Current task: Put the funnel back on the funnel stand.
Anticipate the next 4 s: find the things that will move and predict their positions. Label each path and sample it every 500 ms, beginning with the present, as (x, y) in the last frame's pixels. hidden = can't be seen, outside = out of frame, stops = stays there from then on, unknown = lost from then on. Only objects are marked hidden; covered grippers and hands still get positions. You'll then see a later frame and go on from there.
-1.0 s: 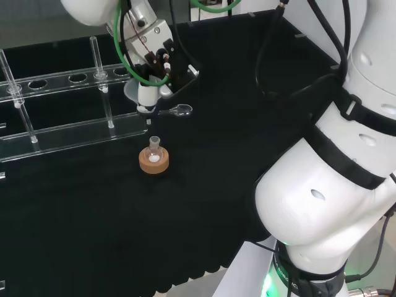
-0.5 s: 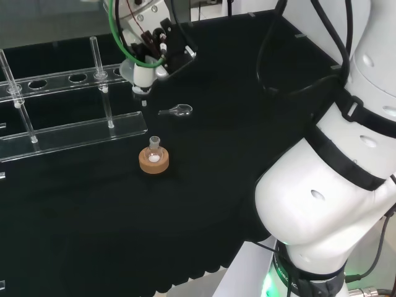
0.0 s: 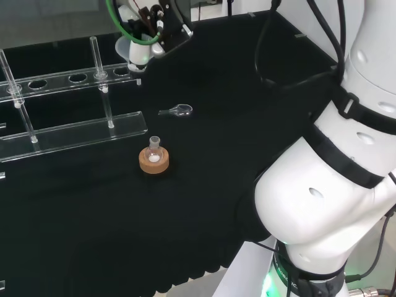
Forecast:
translucent plastic funnel: (133, 54) (126, 41) (124, 39) (122, 38) (122, 43) (121, 50) (121, 61) (121, 66) (121, 67)
robot's hand: (137, 59) (128, 46) (122, 42) (124, 41) (124, 47) (122, 54) (119, 61) (108, 56) (110, 43)

